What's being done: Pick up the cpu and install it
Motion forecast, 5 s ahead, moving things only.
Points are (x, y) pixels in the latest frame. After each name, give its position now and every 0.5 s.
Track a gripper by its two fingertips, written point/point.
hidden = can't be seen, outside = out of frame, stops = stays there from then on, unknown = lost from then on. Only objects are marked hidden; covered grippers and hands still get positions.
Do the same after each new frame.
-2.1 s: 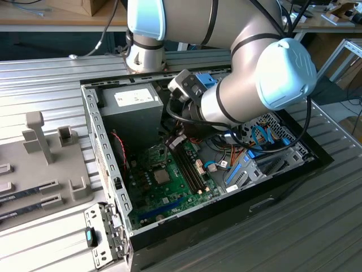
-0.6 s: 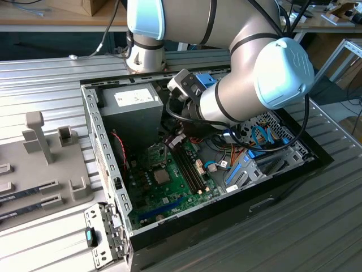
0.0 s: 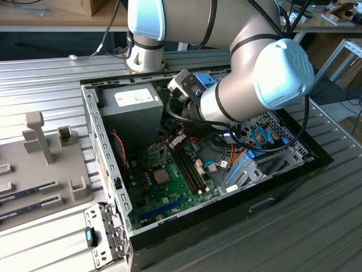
gripper: (168, 138)/(168, 138) (168, 137)/(168, 138) (167, 134)/(167, 134) (168, 134)/(168, 134) (171, 135)/(171, 135) (170, 134)/(170, 134) (171, 140)/(171, 140) (172, 144)/(172, 144) (170, 141)/(170, 141) (168, 141)/(167, 141) (167, 141)/(167, 142)

